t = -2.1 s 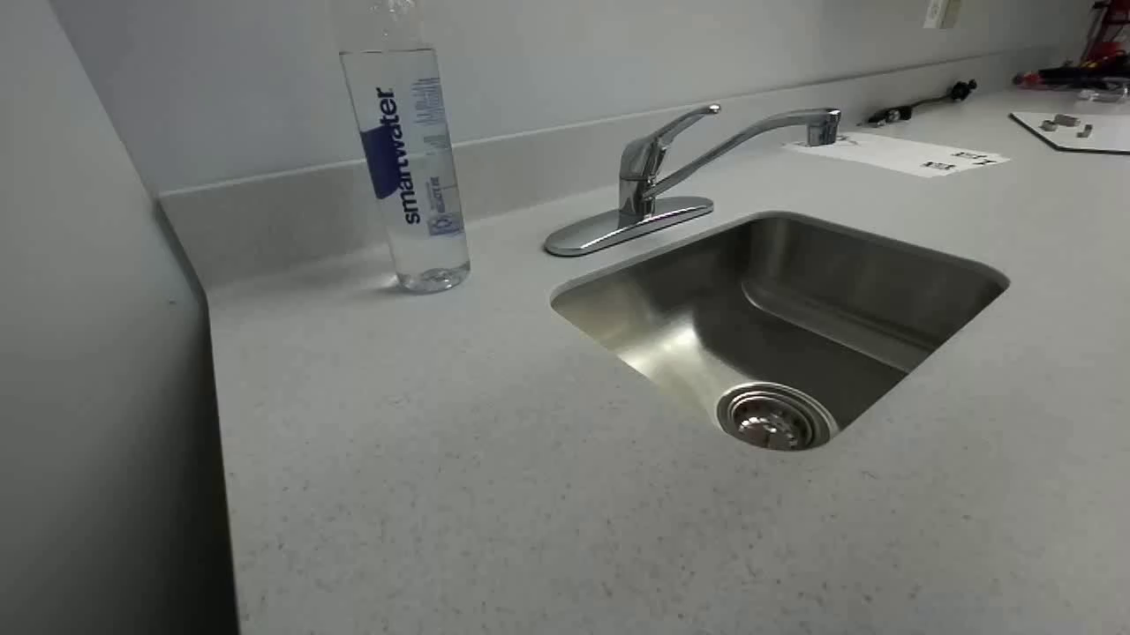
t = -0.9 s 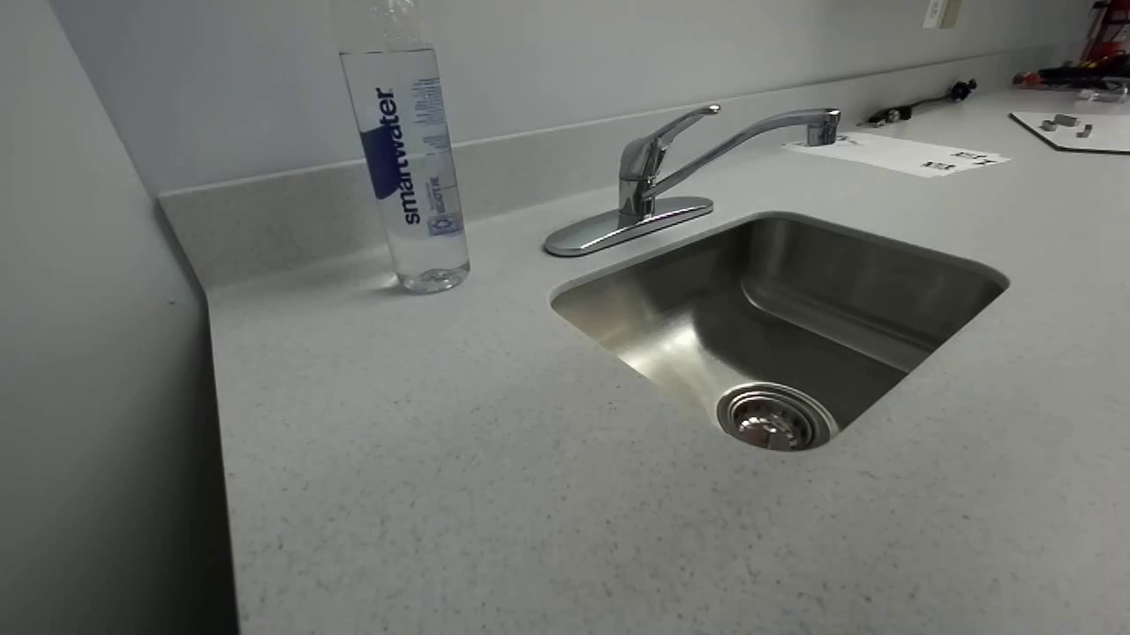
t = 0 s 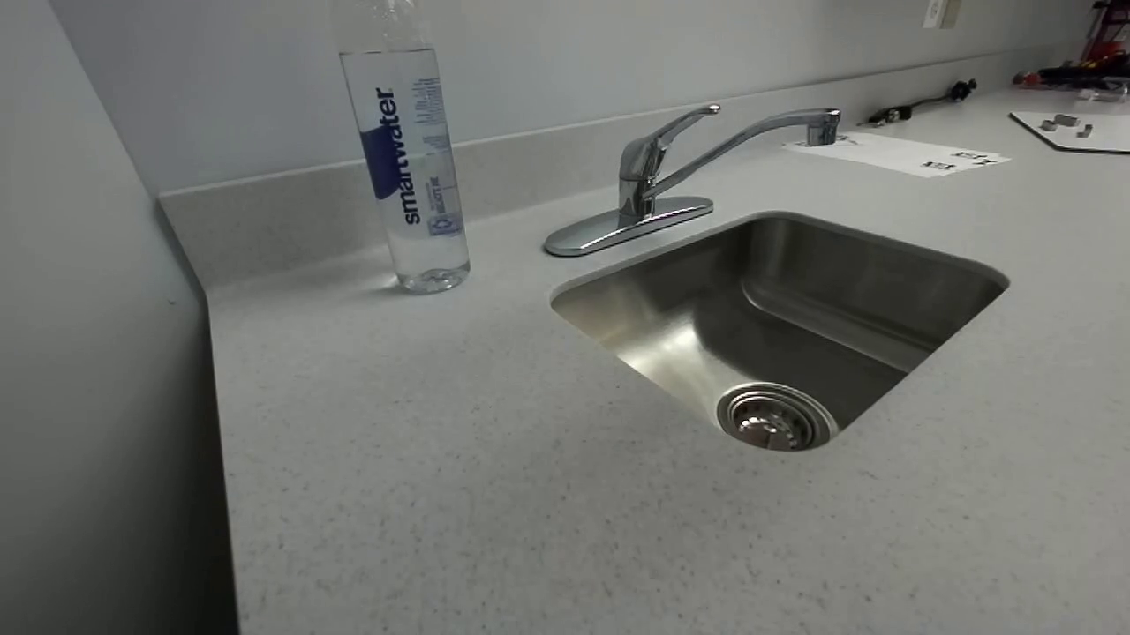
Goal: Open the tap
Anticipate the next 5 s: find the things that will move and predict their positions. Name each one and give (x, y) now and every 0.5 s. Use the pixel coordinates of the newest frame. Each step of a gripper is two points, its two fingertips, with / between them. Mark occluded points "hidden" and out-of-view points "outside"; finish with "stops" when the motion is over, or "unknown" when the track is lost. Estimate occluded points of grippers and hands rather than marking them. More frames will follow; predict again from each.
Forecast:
gripper: outside outside/(932, 7) (956, 9)/(906, 18) (953, 19)/(903, 30) (893, 74)/(829, 90) (830, 110)/(755, 123) (774, 112)/(699, 118) (745, 121)/(669, 126) (731, 123)/(654, 127) (715, 132)/(636, 133) (698, 107)/(618, 95)

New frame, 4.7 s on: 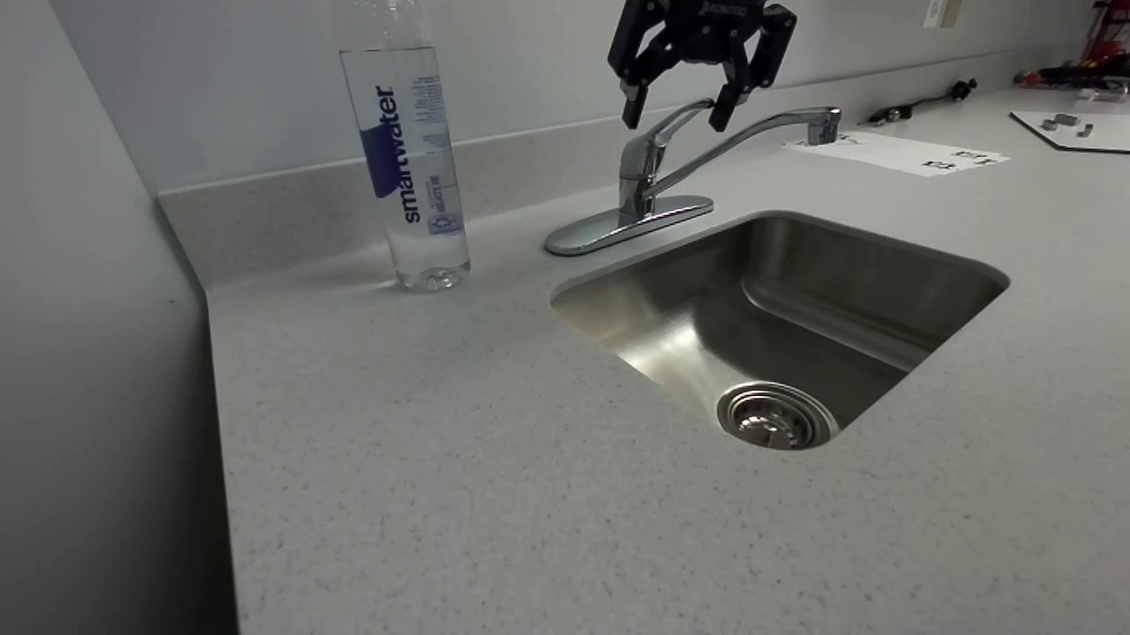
gripper: (710, 129)/(630, 126) (696, 96)/(617, 81) (696, 86)/(616, 70) (698, 113)/(618, 103) (691, 118)/(610, 110) (665, 112)/(580, 102) (635, 103)/(543, 89) (637, 109)/(546, 97) (691, 105)/(607, 105) (763, 25)/(684, 20) outside

